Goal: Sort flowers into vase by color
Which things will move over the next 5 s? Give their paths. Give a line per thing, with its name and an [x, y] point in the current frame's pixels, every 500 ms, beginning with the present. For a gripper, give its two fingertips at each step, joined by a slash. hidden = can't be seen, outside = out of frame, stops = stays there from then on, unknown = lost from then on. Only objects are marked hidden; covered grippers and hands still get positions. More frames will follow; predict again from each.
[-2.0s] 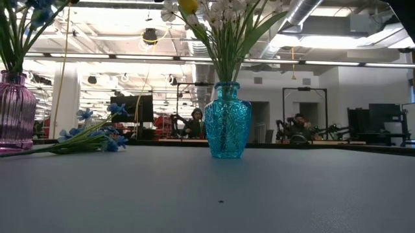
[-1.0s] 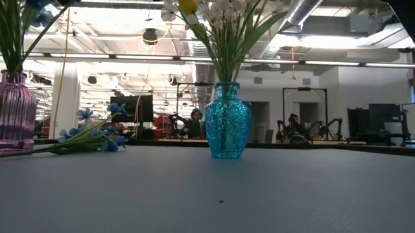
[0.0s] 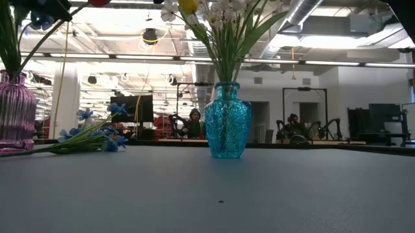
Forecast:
red tulip: [45, 39] [34, 38] [31, 35] [36, 39] stops
left gripper: [71, 19]/[67, 8] [49, 16]/[44, 12] [52, 10]/[45, 6] outside outside outside outside outside outside outside outside
right gripper: outside outside outside outside outside outside outside [21, 41]/[18, 81] [54, 117]/[79, 135] [62, 133]/[84, 148] [58, 130]/[76, 145]

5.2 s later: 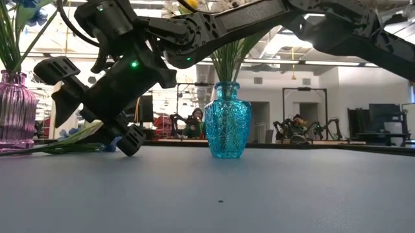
blue flower bunch: [77, 138] [75, 140] [76, 139] [77, 138] [78, 138] [78, 138] [72, 139] [64, 140] [62, 112] hidden hidden
right gripper: [56, 128]/[73, 144] [65, 135]/[70, 138] [60, 105]/[67, 111] [54, 76]/[64, 83] [51, 61]/[65, 71] [59, 103]/[82, 119] [61, 126]/[79, 139] [59, 136]/[63, 139] [58, 83]/[62, 82] outside outside

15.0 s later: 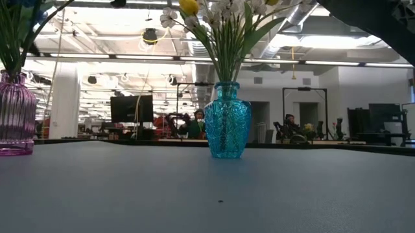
blue flower bunch: [32, 6] [31, 6] [29, 7] [29, 9] [26, 12] [23, 16] [21, 19] [18, 27] stops
red tulip: [35, 37] [34, 37] [36, 38] [35, 38] [30, 39] [25, 39] [23, 40] [21, 42] [21, 41] [22, 40] [25, 39]
right gripper: outside outside outside outside outside [29, 4]/[31, 9] [25, 10]/[26, 16] [18, 28]/[19, 34] [29, 13]/[26, 27] [44, 1]/[37, 22] [70, 0]/[61, 21]

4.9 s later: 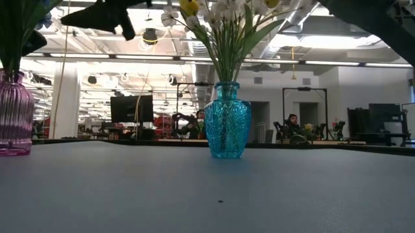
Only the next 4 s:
turquoise glass vase: [228, 122] [228, 122] [228, 122] [228, 122] [230, 122] [247, 126] [268, 138] stops
white and yellow flower bouquet: [227, 36] [227, 36] [227, 36] [227, 36] [242, 38] [293, 64] [344, 136] stops
right gripper: [70, 0]/[61, 21] outside outside outside outside [283, 12]/[295, 23] [272, 12]/[280, 20] [267, 40]/[273, 44] [261, 69]/[266, 67]

